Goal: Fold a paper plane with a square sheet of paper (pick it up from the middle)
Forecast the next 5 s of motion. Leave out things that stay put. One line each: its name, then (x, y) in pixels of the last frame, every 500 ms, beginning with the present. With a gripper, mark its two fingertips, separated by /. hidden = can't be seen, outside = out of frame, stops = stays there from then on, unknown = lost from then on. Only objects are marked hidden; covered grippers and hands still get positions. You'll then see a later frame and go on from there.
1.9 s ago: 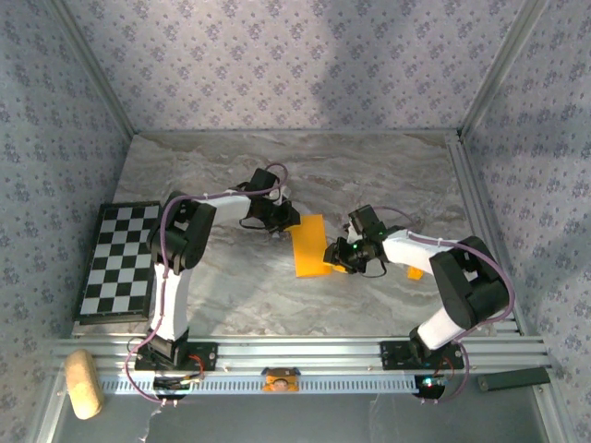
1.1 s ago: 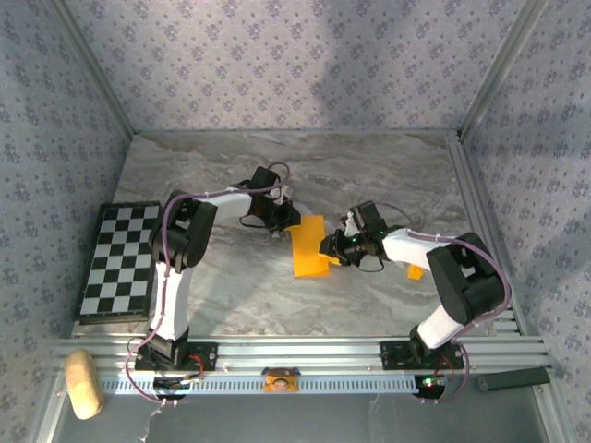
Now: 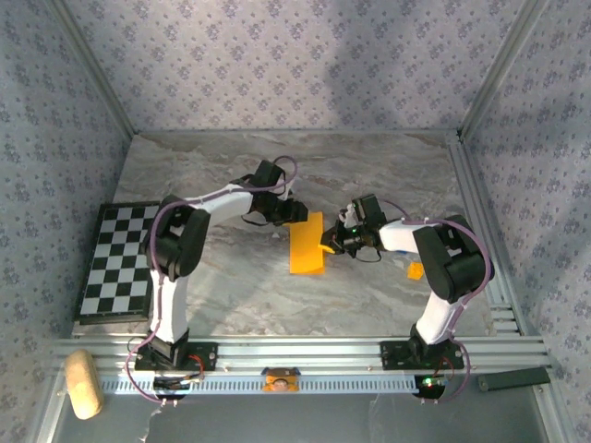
robot's left gripper: (296, 222)/(306, 220) (309, 243)/(320, 250) (318, 256)/(329, 269) (319, 257)/(323, 262) (321, 260)/(321, 260) (319, 258)/(319, 258) (320, 256)/(320, 256) (321, 254)/(321, 254) (320, 252)/(320, 252) (318, 248)/(321, 250) (318, 253)/(321, 255)
robot's right gripper: (319, 245)/(319, 245) (323, 241)/(323, 241) (323, 240)/(324, 240) (323, 240)/(324, 240) (323, 240)/(324, 240) (332, 233)/(336, 238) (341, 238)/(346, 243) (329, 240)/(335, 246) (327, 239)/(334, 245) (324, 240)/(326, 242) (324, 240)/(325, 241)

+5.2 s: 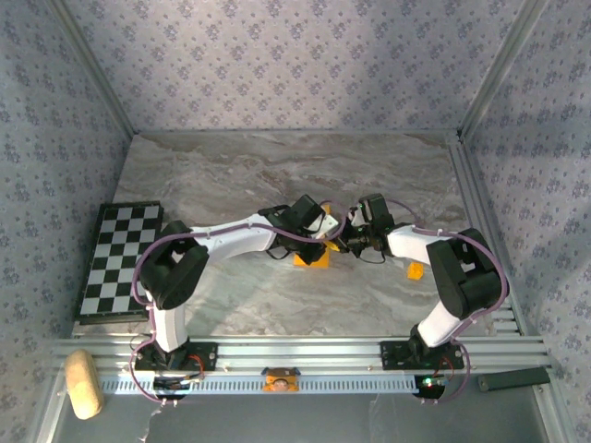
robot's left gripper: (319, 253)/(320, 254) (319, 253)/(319, 253) (325, 247)/(325, 247) (324, 248)/(324, 248) (321, 252)/(321, 252) (321, 251)/(321, 251) (317, 247)/(318, 247) (309, 246)/(309, 246) stops
robot's right gripper: (324, 240)/(325, 241) (327, 240)/(331, 244) (339, 250)/(342, 251) (330, 259)/(330, 259) (334, 260)/(334, 261) (328, 254)/(329, 255) (328, 257)/(329, 258) (329, 257)/(330, 258) (330, 258)/(331, 258) (329, 256)/(330, 257) (323, 256)/(325, 256)

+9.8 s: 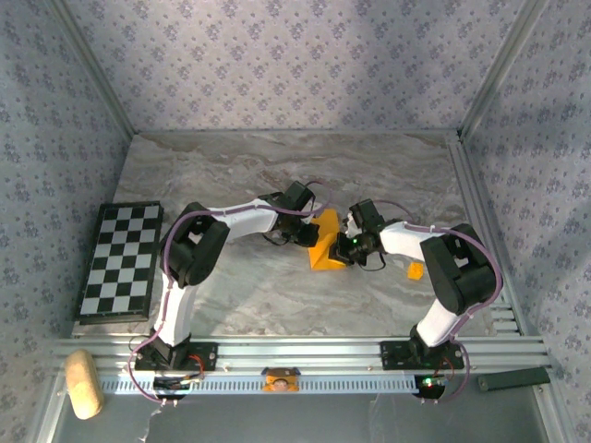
robot's right gripper: (330, 258)/(331, 259) (332, 256)/(334, 257) (329, 244)/(329, 244) (318, 249)/(318, 249) (318, 253)/(318, 253) (322, 246)/(322, 246) (325, 245)/(325, 245) (330, 239)/(330, 239) (332, 237)/(332, 238) (338, 233)/(338, 233) (341, 225)/(342, 226)

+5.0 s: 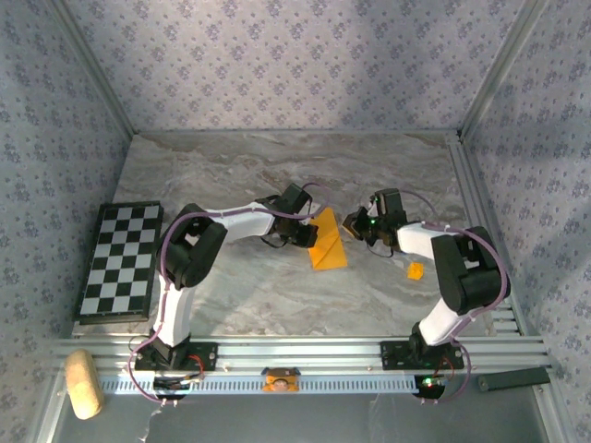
robot's left gripper: (312, 243)/(312, 243) (312, 243)/(312, 243) (301, 235)/(310, 236) (324, 248)/(325, 248) (326, 258)/(327, 258) (325, 260)/(325, 260) (321, 264)/(322, 264) (316, 269)/(317, 269) (309, 274)/(311, 274) (319, 244)/(319, 244) (319, 259)/(319, 259)
robot's right gripper: (343, 225)/(344, 225) (328, 242)/(328, 242) stops

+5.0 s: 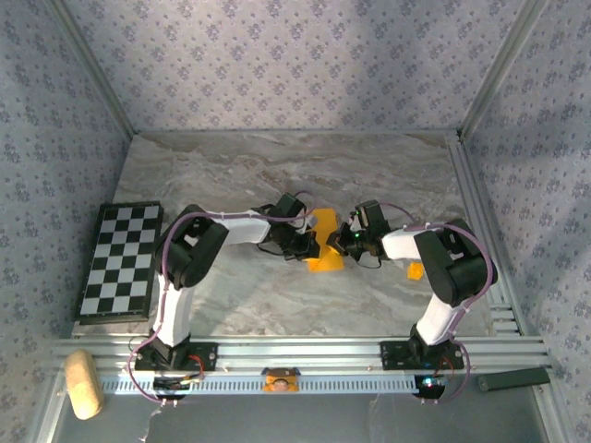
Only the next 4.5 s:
robot's left gripper: (319, 259)/(319, 259) (317, 260)/(317, 260) (315, 259)/(315, 259) (315, 259)/(315, 259) (315, 257)/(315, 257) (322, 251)/(322, 251) (315, 261)/(315, 261) (300, 269)/(300, 269) (307, 239)/(308, 239) (309, 246)/(309, 246)
robot's right gripper: (327, 244)/(327, 244) (324, 241)/(325, 241) (338, 234)/(339, 234) (327, 238)/(327, 238) (328, 241)/(328, 241) (328, 241)/(328, 241) (328, 241)/(328, 241) (327, 240)/(327, 240) (329, 229)/(331, 230) (332, 252)/(337, 256)

